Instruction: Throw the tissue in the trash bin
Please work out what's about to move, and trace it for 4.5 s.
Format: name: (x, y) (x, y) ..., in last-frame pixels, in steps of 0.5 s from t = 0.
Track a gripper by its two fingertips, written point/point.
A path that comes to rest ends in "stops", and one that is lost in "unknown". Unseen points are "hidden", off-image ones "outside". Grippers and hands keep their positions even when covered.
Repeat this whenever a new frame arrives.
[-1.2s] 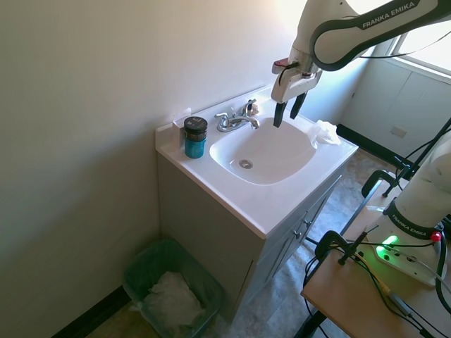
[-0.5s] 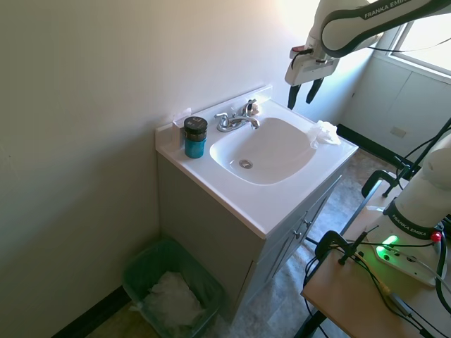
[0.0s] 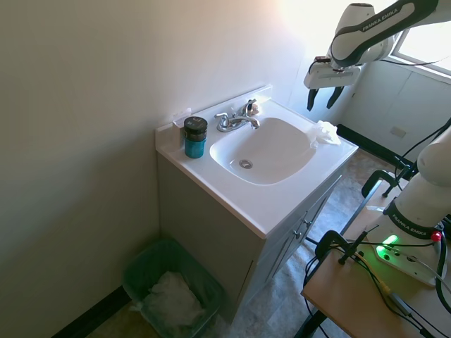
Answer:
crumpled white tissue: (324, 133) (324, 133) (323, 134) (322, 133) (318, 131) (288, 136) (254, 142) (221, 150) (202, 195) (182, 241)
gripper: (330, 107)/(312, 109) (331, 121)/(314, 123) (326, 127)/(309, 128) (322, 127)/(311, 128) (318, 126)/(313, 127) (304, 98)/(304, 98) (262, 96)/(262, 96) (212, 139)/(212, 139) (182, 185)/(182, 185) (176, 198)/(175, 199)

